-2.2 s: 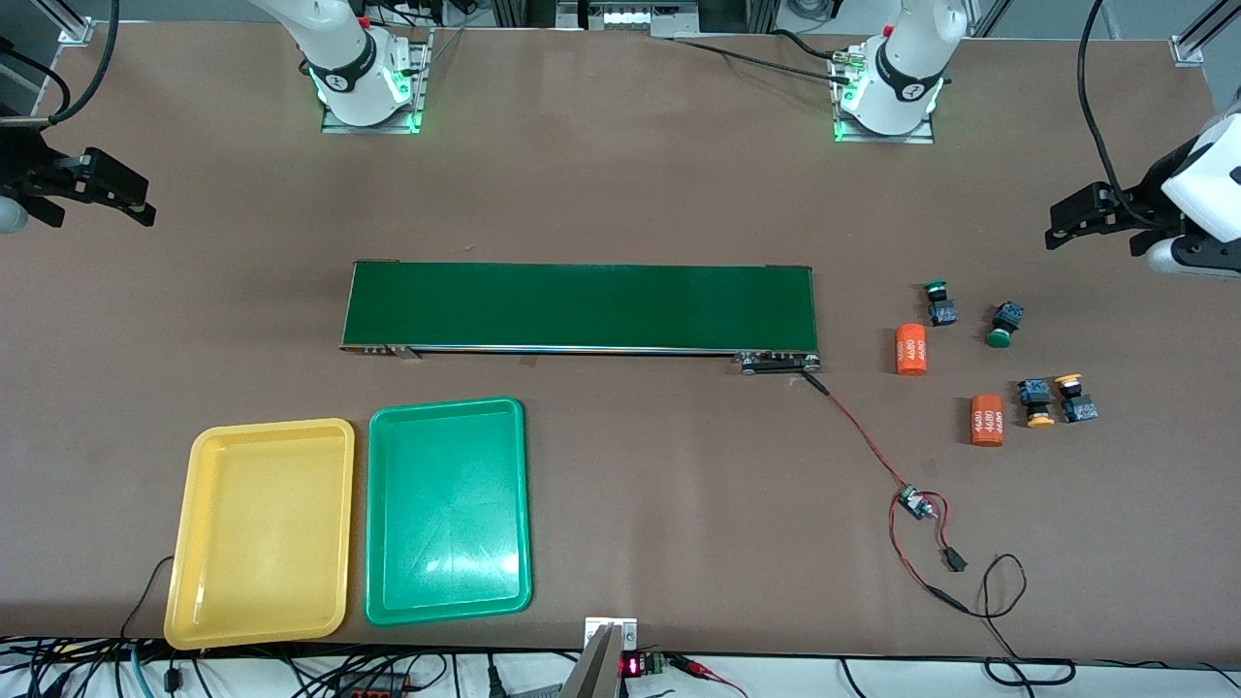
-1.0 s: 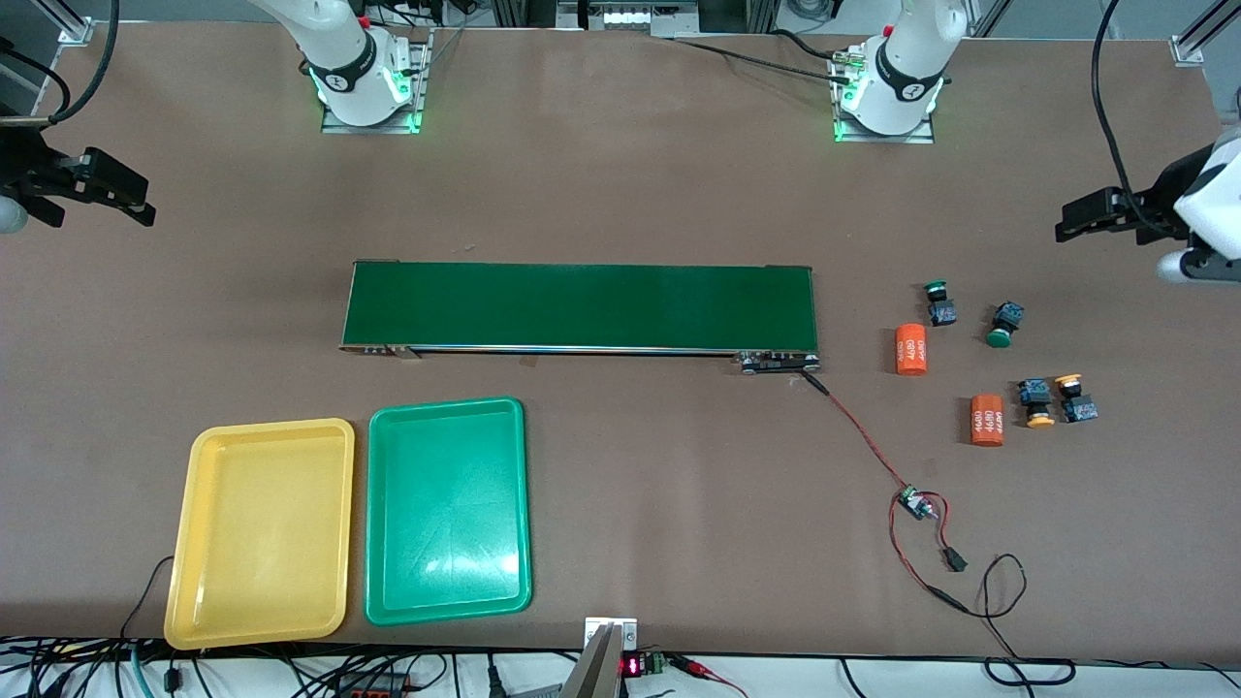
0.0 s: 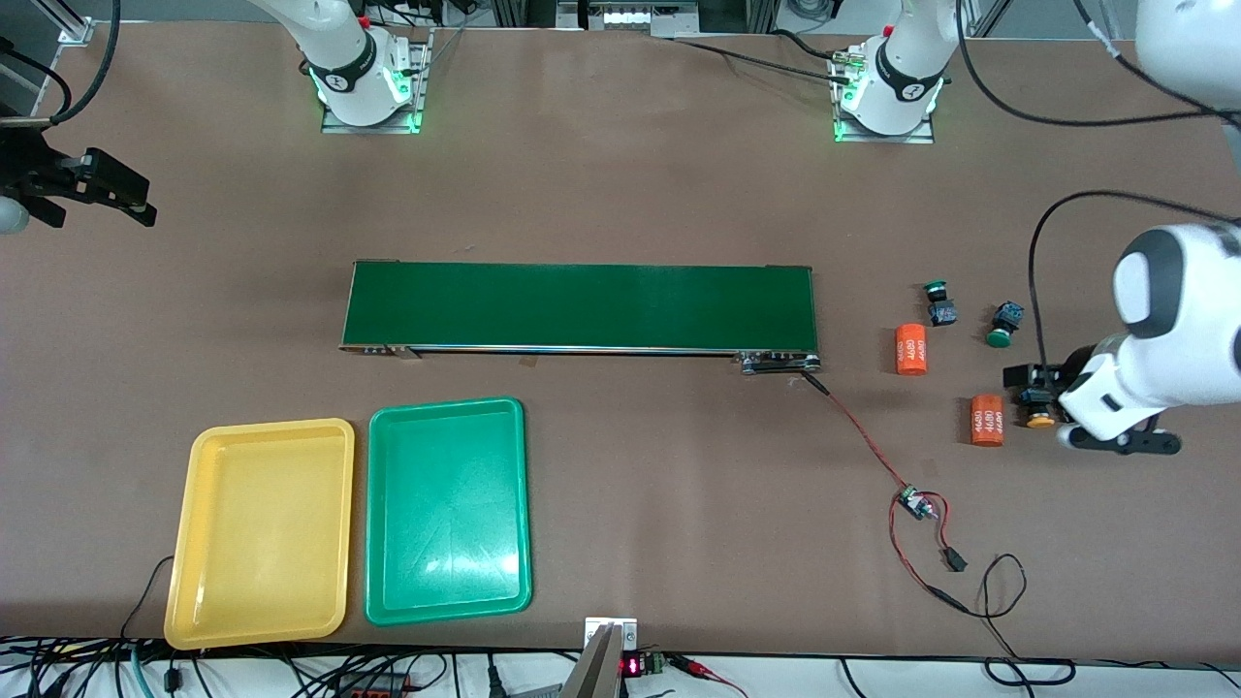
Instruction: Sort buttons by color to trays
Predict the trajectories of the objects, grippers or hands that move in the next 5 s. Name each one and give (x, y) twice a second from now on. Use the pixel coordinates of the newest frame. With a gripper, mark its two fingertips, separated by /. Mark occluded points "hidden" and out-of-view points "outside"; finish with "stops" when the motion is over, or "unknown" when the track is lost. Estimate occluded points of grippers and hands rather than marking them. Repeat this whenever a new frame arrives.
orange cylinder: (987, 419) (987, 419) (987, 419) hidden hidden hidden hidden (747, 299) (737, 293) (727, 297) (716, 300)
robot's left gripper: (1009, 382)/(1071, 385) (965, 424)/(1020, 435) (962, 418)/(1005, 428) (972, 418)/(1001, 425) (885, 350)/(911, 364) (783, 297)/(797, 322) (760, 293)/(765, 321) (763, 285)/(773, 336) (831, 298)/(877, 338) (966, 376)/(1030, 394) (1031, 406)/(1089, 411)
robot's right gripper: (65, 220)/(150, 220) (66, 221)/(149, 220) (71, 221)/(155, 220) (69, 221)/(152, 221) (69, 223)/(152, 222) (64, 223)/(148, 223) (52, 221)/(135, 224) (54, 228)/(138, 230) (56, 245)/(139, 247) (58, 251)/(141, 253) (41, 259)/(124, 263)

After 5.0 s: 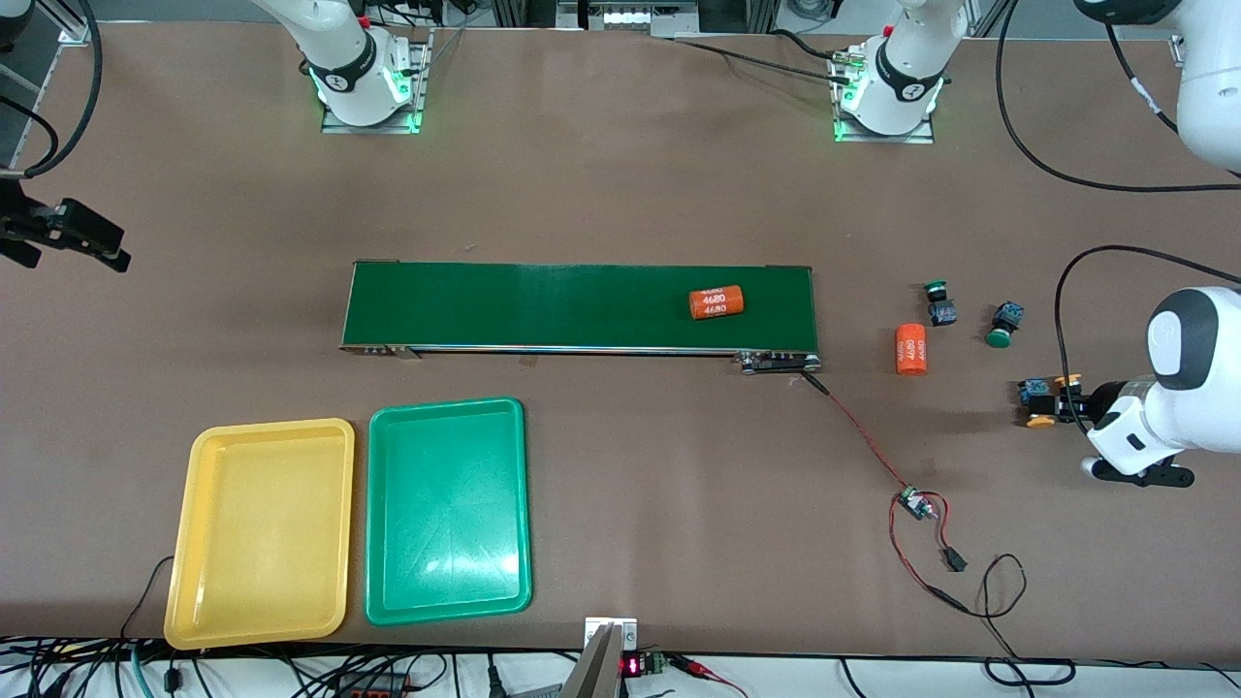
orange cylinder: (716, 301) (704, 301) (692, 301) (680, 301) (666, 301) (655, 301) (642, 301) (630, 301) (618, 301) (606, 301) (593, 301)
yellow push button: (1037, 401) (1037, 401) (1025, 388) (990, 366) (862, 316) (763, 302) (759, 306) (753, 310) (745, 312) (732, 312) (721, 312)
robot's left gripper: (1032, 407)/(1089, 411) (1010, 411)/(1059, 415) (1020, 411)/(1042, 412) (977, 365)/(1001, 370) (847, 319)/(870, 322) (750, 304)/(772, 306) (753, 311)/(776, 313) (785, 327)/(840, 327) (918, 359)/(977, 345) (1011, 393)/(1077, 387) (1077, 422)/(1137, 423)
robot's right gripper: (39, 261)/(122, 266) (22, 270)/(108, 276) (1, 260)/(89, 269) (13, 264)/(101, 272) (36, 268)/(120, 273) (64, 272)/(148, 273) stops

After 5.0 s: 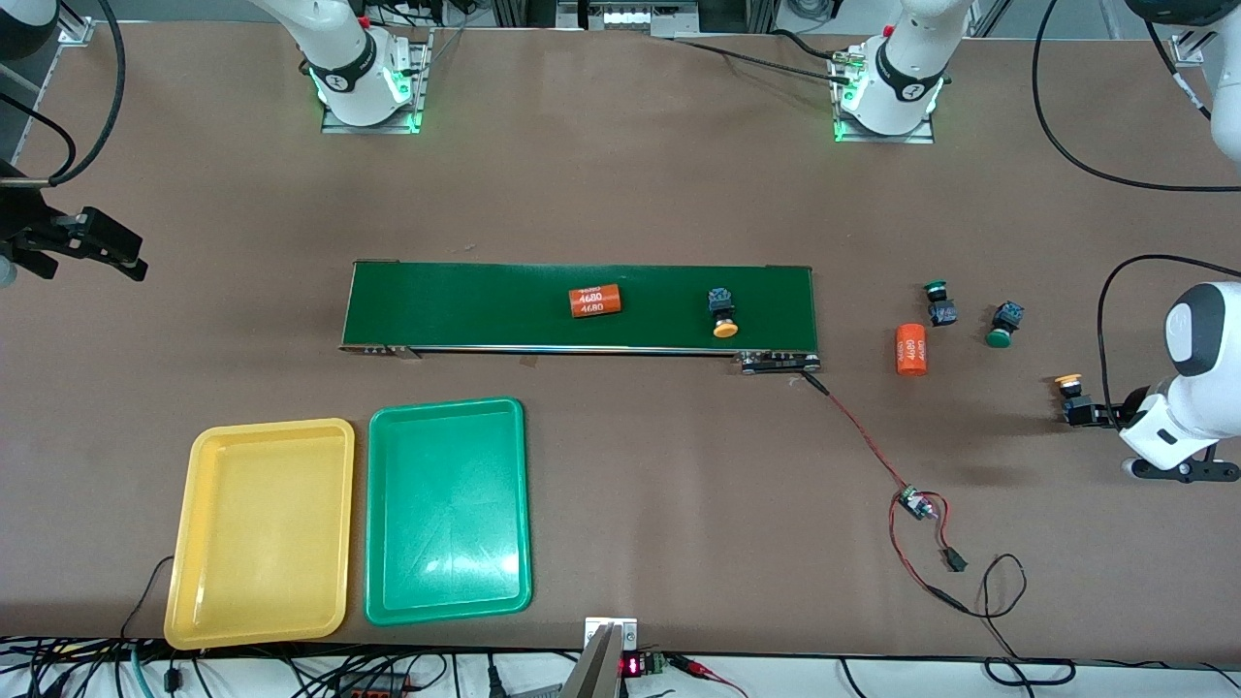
orange cylinder: (593, 301) (581, 301) (569, 301) (556, 301) (544, 300) (533, 299) (522, 299) (516, 299) hidden (485, 299) (476, 299)
yellow push button: (721, 312) (708, 312) (695, 312) (684, 312) (672, 312) (661, 312) (651, 312) (639, 312) (628, 312) (617, 312) (611, 315)
yellow push button: (1074, 397) (1072, 397) (1069, 396) (1043, 384) (953, 350) (821, 317) (740, 302) (727, 301) (716, 301) (705, 301) (693, 301)
robot's left gripper: (1077, 421)/(1137, 421) (1054, 419)/(1106, 419) (1053, 400)/(1084, 399) (1045, 389)/(1068, 390) (930, 347)/(953, 352) (804, 316)/(826, 322) (727, 302)/(748, 305) (739, 314)/(789, 318) (849, 347)/(909, 342) (896, 350)/(950, 350) (891, 348)/(941, 352)
robot's right gripper: (56, 272)/(139, 274) (73, 292)/(154, 294) (98, 313)/(175, 315) (196, 329)/(264, 324) (290, 350)/(353, 340) (377, 355)/(438, 343) (459, 337)/(518, 326) (468, 336)/(526, 327) (500, 318)/(558, 311) (557, 304)/(611, 298) (571, 305)/(621, 303)

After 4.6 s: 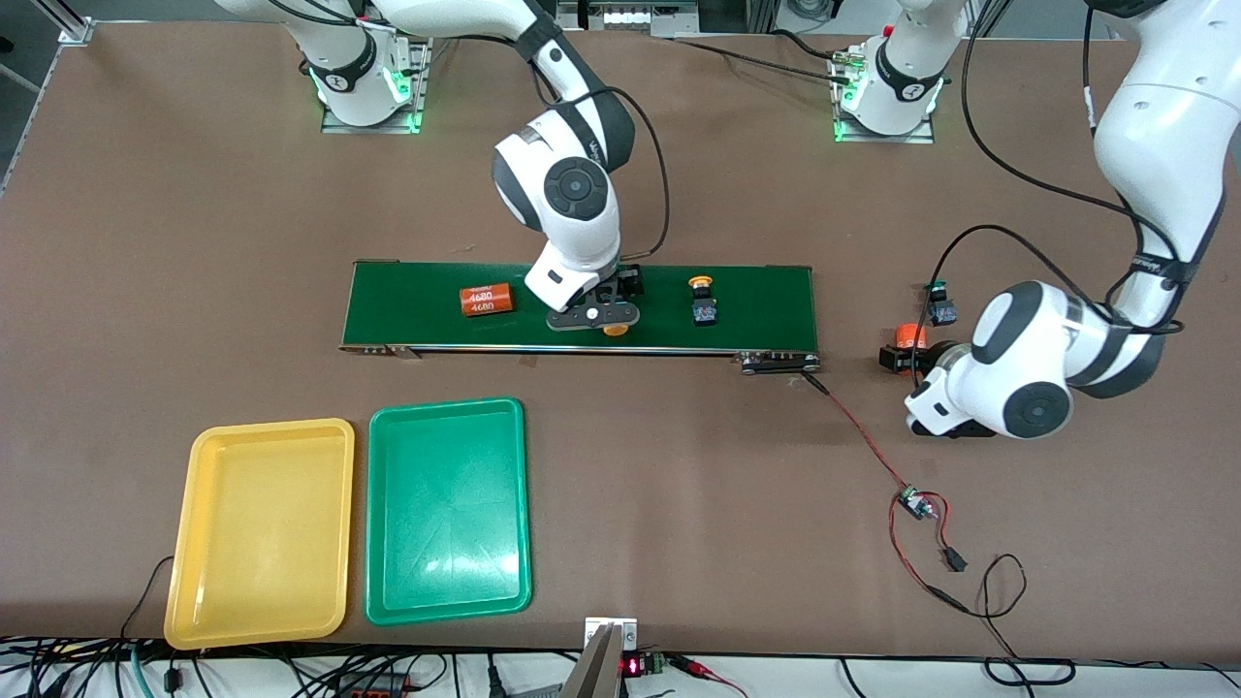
orange cylinder: (485, 299) (473, 299) (461, 299) (450, 299) (439, 299) (425, 299) (413, 299) (401, 299) (390, 299) (378, 299) (364, 301)
yellow push button: (615, 312) (609, 316) (583, 330) (463, 383) (343, 437) (314, 447) (305, 467) (299, 483) stops
yellow push button: (702, 301) (690, 301) (679, 300) (667, 300) (656, 299) (642, 299) (630, 299) (617, 299) (607, 299) (594, 299) (584, 299)
orange cylinder: (911, 349) (909, 348) (907, 347) hidden hidden (764, 310) hidden (735, 299) (725, 299) (713, 299) (702, 299)
robot's left gripper: (891, 350)/(944, 351) (894, 348)/(935, 351) (885, 346)/(914, 350) (845, 323)/(867, 343) (769, 288)/(783, 312) (759, 288)/(771, 316) (777, 291)/(802, 338) (844, 328)/(896, 353) (909, 335)/(968, 332) (935, 327)/(990, 319) (915, 308)/(963, 302)
robot's right gripper: (565, 304)/(619, 300) (577, 305)/(617, 303) (592, 320)/(615, 320) (462, 402)/(486, 409) (335, 433)/(358, 439) (290, 455)/(315, 454) (284, 473)/(309, 469) (275, 468)/(331, 460) (326, 409)/(386, 403) (450, 341)/(509, 342) (502, 301)/(559, 299)

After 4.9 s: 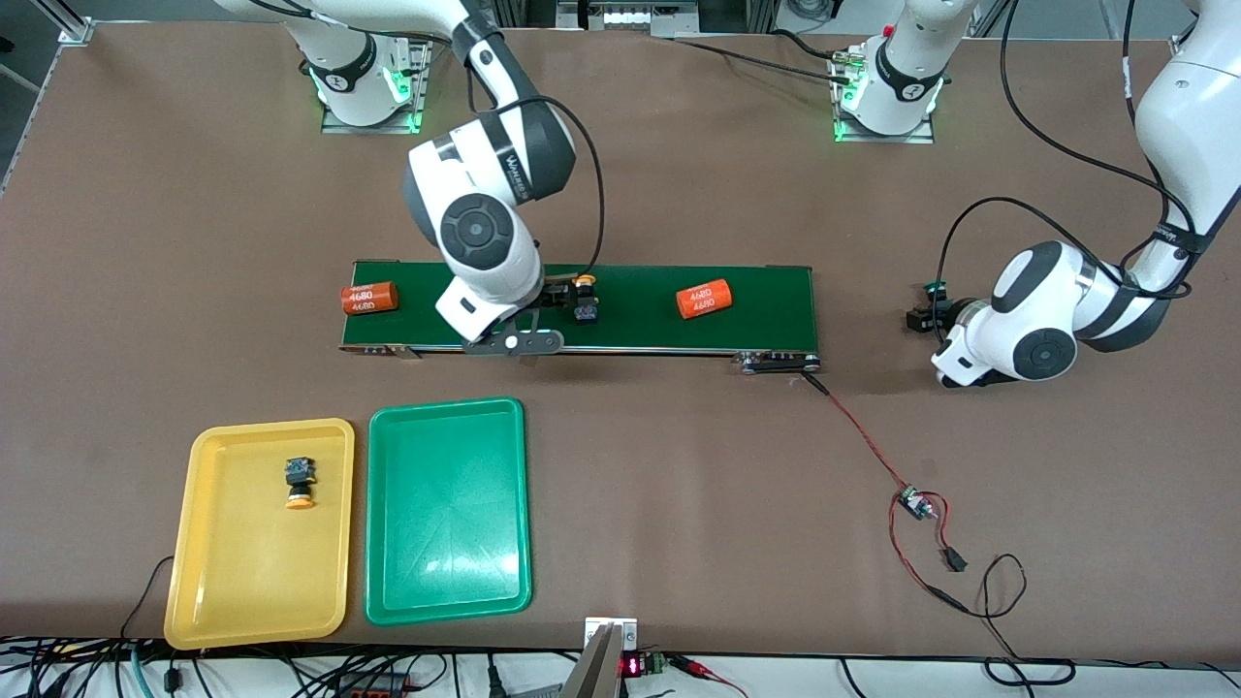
orange cylinder: (368, 299) (347, 312) (326, 326) (306, 340) (295, 349) (295, 349) hidden (295, 349) hidden (295, 349) (295, 349)
yellow push button: (584, 299) hidden hidden hidden hidden hidden (342, 400) (253, 440) (249, 466) (252, 477) (252, 479)
orange cylinder: (704, 299) (692, 299) (680, 299) (668, 299) (657, 299) (647, 302) (635, 301) (624, 302) (615, 302) (603, 301) (593, 301)
green push button: (938, 302) (914, 307) (890, 312) (859, 314) (759, 295) (747, 302) (738, 302) (728, 302) (718, 302) (706, 302) (696, 302)
robot's left gripper: (917, 311)/(966, 304) (920, 303)/(944, 300) (917, 316)/(940, 314) (851, 317)/(875, 318) (751, 297)/(774, 299) (741, 306)/(786, 308) (837, 327)/(896, 321) (940, 336)/(1000, 347) (990, 317)/(1041, 336) (999, 325)/(1046, 345) (982, 314)/(1020, 333)
robot's right gripper: (498, 307)/(555, 305) (513, 289)/(568, 285) (522, 298)/(575, 295) (523, 309)/(557, 308) (524, 314)/(547, 315) (441, 373)/(466, 378) (318, 417)/(344, 418) (227, 459)/(254, 457) (234, 484)/(260, 480) (211, 485)/(267, 478) (189, 446)/(257, 434)

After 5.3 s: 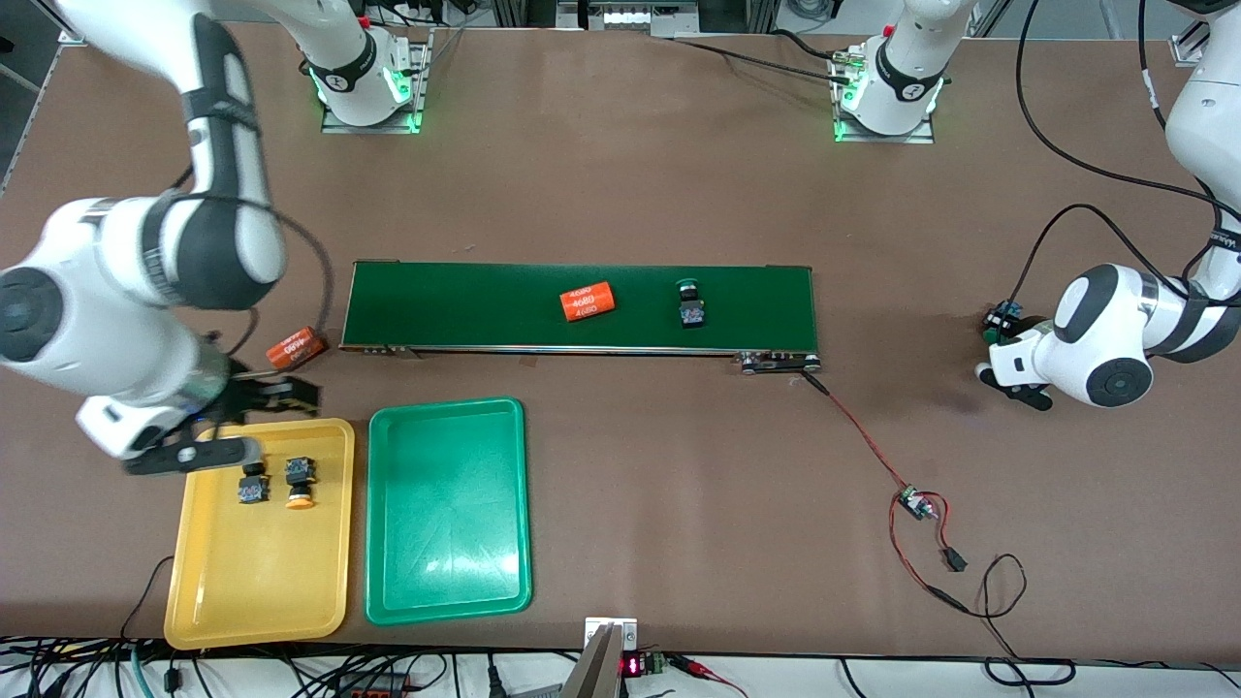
orange cylinder: (587, 301) (574, 301) (564, 301) hidden (537, 302) (530, 302) (520, 301) (508, 301) (496, 301) (486, 301) (476, 301)
green push button: (690, 302) (678, 302) (667, 302) (656, 302) (644, 302) (633, 302) (625, 302) (619, 302) hidden (477, 407) (413, 477)
green push button: (1001, 322) (975, 329) (862, 316) (791, 309) (762, 309) (753, 310) (743, 310) (731, 310) (721, 310) (709, 310) (697, 310)
robot's left gripper: (991, 316)/(1011, 325) (964, 323)/(986, 333) (846, 315)/(867, 319) (752, 303)/(773, 305) (752, 306)/(786, 308) (800, 321)/(854, 319) (889, 341)/(947, 336) (970, 348)/(1032, 354) (1021, 337)/(1091, 345) (1049, 287)/(1133, 294) (1059, 248)/(1140, 253)
robot's right gripper: (248, 417)/(314, 410) (374, 377)/(437, 372) (461, 339)/(521, 341) (535, 316)/(591, 322) (556, 314)/(611, 318) (569, 307)/(623, 312) (590, 300)/(642, 305) (598, 307)/(627, 310) (588, 328)/(610, 331) (483, 399)/(506, 405) (395, 479)/(418, 482)

